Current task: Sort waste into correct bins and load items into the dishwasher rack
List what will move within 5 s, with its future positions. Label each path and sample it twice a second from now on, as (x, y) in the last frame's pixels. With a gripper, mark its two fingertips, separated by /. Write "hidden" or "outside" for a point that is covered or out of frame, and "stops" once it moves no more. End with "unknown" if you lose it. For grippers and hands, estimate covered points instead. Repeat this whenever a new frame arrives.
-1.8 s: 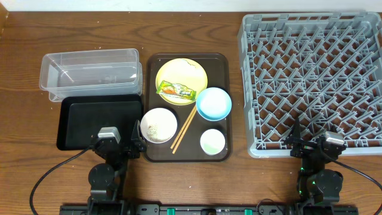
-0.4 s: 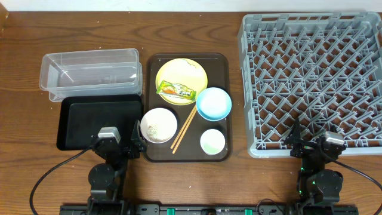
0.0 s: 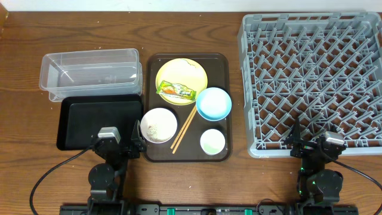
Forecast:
robot's left gripper: (108, 125)/(136, 121) (108, 127)/(136, 123) (110, 135)/(138, 130) (116, 134)/(145, 128) (122, 113)/(149, 108) (144, 89)/(167, 81) (172, 97)/(190, 84) (174, 100)/(190, 86) (178, 98)/(187, 89) (181, 94)/(181, 93) (179, 86)/(180, 85)
robot's right gripper: (298, 119)/(331, 127) (297, 119)/(331, 127) (296, 117)/(331, 123) (288, 122)/(322, 126) (283, 121)/(316, 123) stops

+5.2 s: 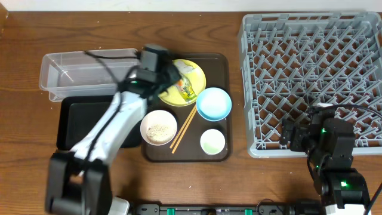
green and yellow snack wrapper: (181, 86) (181, 86) (181, 86) (181, 86) (181, 86) (185, 84) (183, 86) (161, 72) (117, 65) (115, 70) (113, 74)
robot's left gripper: (170, 72)/(171, 72) (134, 68)/(140, 62) (152, 73)/(157, 70) (166, 80)/(178, 75) (171, 88)/(184, 82) (176, 87)/(182, 84) (178, 90)/(179, 90) (145, 63)/(145, 62) (100, 67)/(102, 66) (112, 66)/(124, 55) (167, 53)/(187, 52)

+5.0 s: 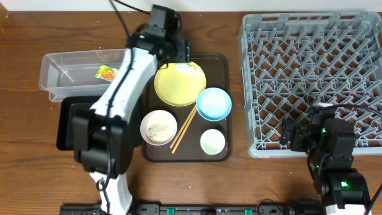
crumpled white tissue: (184, 67) hidden hidden hidden hidden (108, 73) (110, 71) stops
robot's left gripper: (168, 54)/(189, 53) (171, 65)/(190, 66) (177, 69)/(184, 69) (175, 74)/(176, 74) (127, 59)/(129, 59) (98, 68)/(111, 64) (93, 96)/(110, 88) (97, 123)/(115, 115) (135, 125)/(155, 121) (185, 136)/(204, 138) (195, 141)/(196, 141)

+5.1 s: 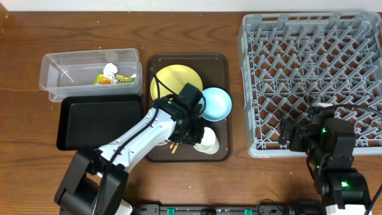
white cup: (207, 140) (200, 101) (213, 96) (221, 102) (221, 102) (221, 102) (222, 99) (238, 86) (263, 68) (303, 54) (313, 49)
robot's left gripper: (195, 140)/(196, 140) (190, 99)/(191, 99) (207, 99)/(207, 99) (214, 105)/(214, 105) (214, 105)/(214, 105) (214, 106)/(214, 105) (209, 108)/(214, 104) (171, 106)/(183, 102) (147, 110)/(161, 105) stops
robot's right gripper: (282, 120)/(314, 123) (264, 110)/(292, 106) (239, 119)/(248, 99) (229, 124)/(228, 97) (223, 119)/(224, 98) (223, 114)/(224, 98) (223, 112)/(224, 98) (233, 91)/(240, 81) (256, 71)/(269, 69) (305, 43)/(326, 43) (320, 43)/(341, 46)

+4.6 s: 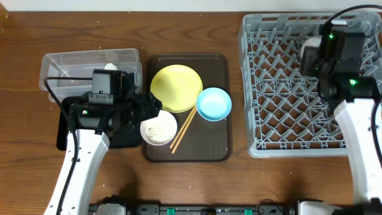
white cup: (315, 51) (312, 48) (311, 51) (309, 56) (308, 57) hidden hidden (308, 57) stops
light blue bowl: (214, 104) (214, 104) (214, 104) (214, 104) (214, 104) (214, 104) (214, 104) (214, 103) (249, 70) (284, 37) (302, 19)
robot's left gripper: (145, 110)/(160, 104) (145, 110)/(159, 105) (145, 112)/(159, 106) (145, 112)/(159, 106) (144, 113)/(160, 107) (131, 122)/(148, 116) stops
robot's right gripper: (308, 52)/(329, 53) (317, 40)/(337, 42) (309, 53)/(326, 56) (299, 53)/(323, 59) (297, 44)/(321, 48) (233, 72)/(253, 66) (219, 91)/(235, 86) (229, 100)/(229, 100) (240, 72)/(240, 72) (291, 27)/(291, 27) (315, 17)/(315, 17)

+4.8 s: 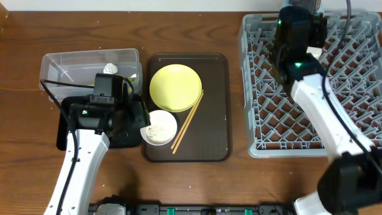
light blue bowl: (306, 17) (295, 22) (285, 27) (278, 29) (268, 36) (260, 47) hidden hidden hidden (260, 50) (260, 50)
white bowl: (159, 127) (159, 127) (159, 127) (159, 127) (159, 127) (159, 127) (159, 127) (161, 127) (163, 127) (162, 125) (149, 117)
rice grains: (158, 133) (158, 133) (158, 133) (158, 133) (158, 133) (158, 133) (158, 133) (159, 132) (161, 131) (159, 131) (143, 129)
robot's left gripper: (129, 123)/(147, 116) (129, 123)/(147, 116) (129, 123)/(147, 116) (129, 123)/(147, 116) (129, 123)/(147, 116) (129, 123)/(147, 116) (132, 121)/(152, 115) (160, 123)/(180, 121) (178, 129)/(181, 129) (179, 120)/(180, 120) (143, 110)/(144, 109)
robot's right gripper: (322, 15)/(322, 15) (304, 25)/(304, 25) (297, 25)/(297, 25) (289, 26)/(289, 26) (275, 41)/(275, 41) (258, 55)/(274, 50) (238, 81)/(260, 75) (268, 82)/(294, 82) (270, 83)/(296, 84) stops

